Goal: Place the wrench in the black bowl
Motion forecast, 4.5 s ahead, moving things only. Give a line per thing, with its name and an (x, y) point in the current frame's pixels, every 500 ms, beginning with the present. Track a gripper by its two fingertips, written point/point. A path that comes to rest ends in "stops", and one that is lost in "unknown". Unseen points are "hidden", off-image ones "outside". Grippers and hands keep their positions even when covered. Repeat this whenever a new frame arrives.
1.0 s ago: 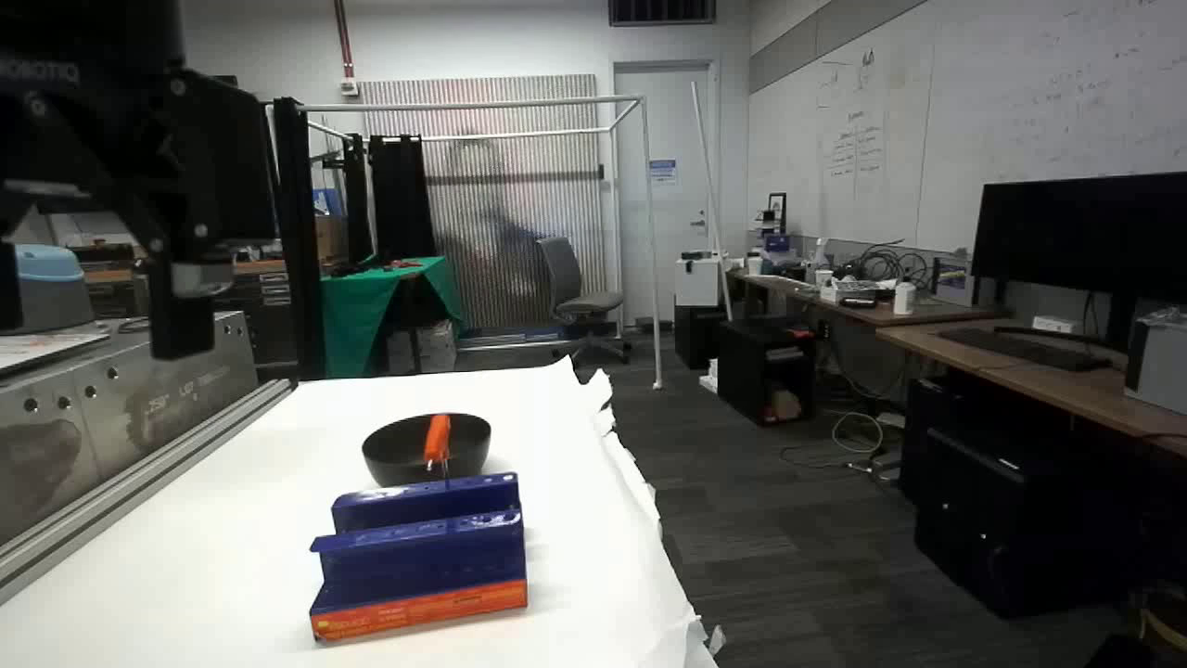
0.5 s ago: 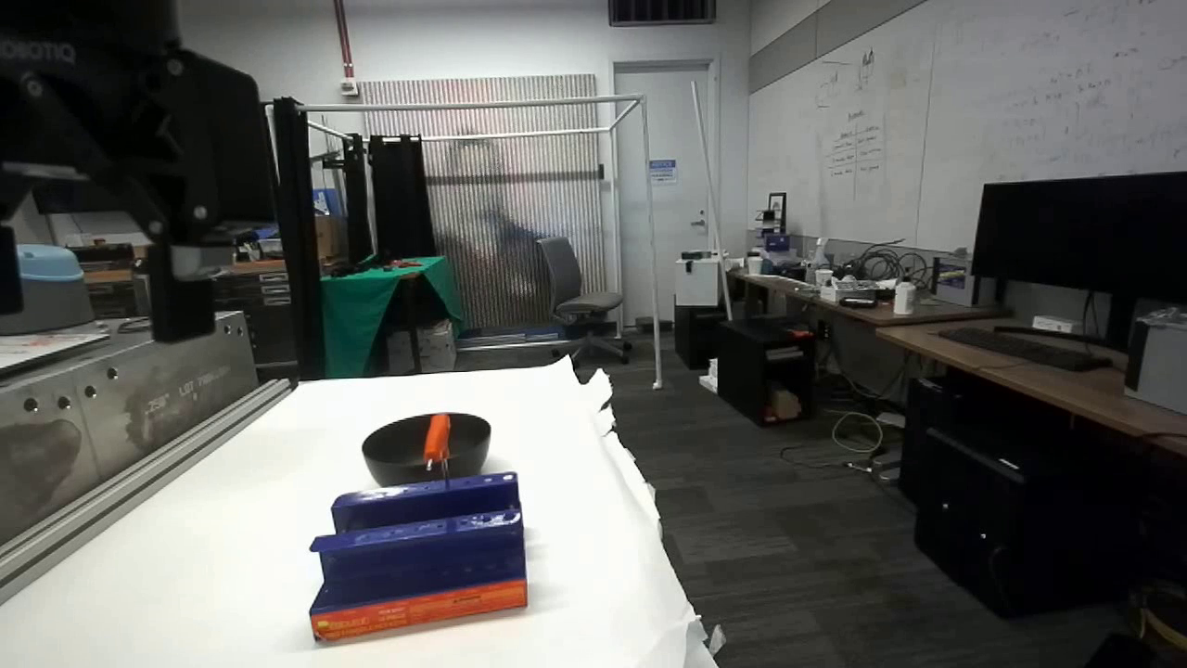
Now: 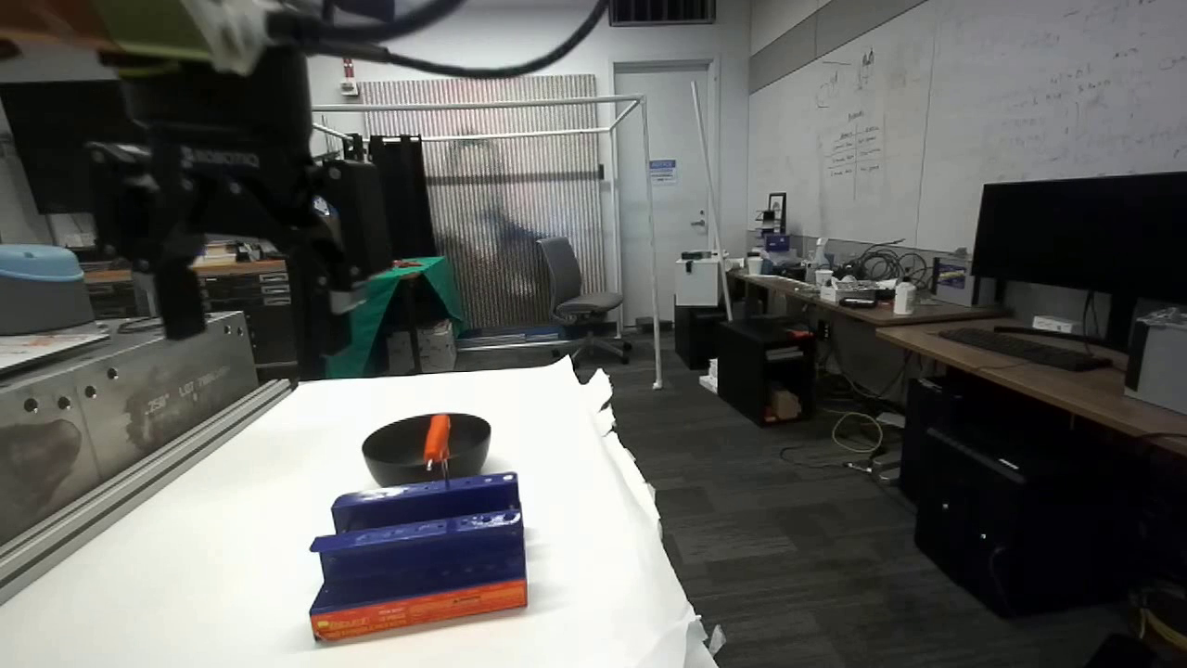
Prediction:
orange T-handle wrench: (441, 456) (441, 456) (441, 456) (444, 456) (449, 437) (440, 368) (418, 333) (406, 398) (395, 435) (383, 459)
gripper: (333, 351)/(194, 338) (451, 414)/(354, 406) (488, 442)/(405, 436) (487, 460)/(428, 457) (458, 441)/(440, 441) (450, 335)/(432, 336) (430, 317)/(414, 313) (416, 400)/(403, 393) (423, 431)/(404, 418) (436, 421)/(389, 388)

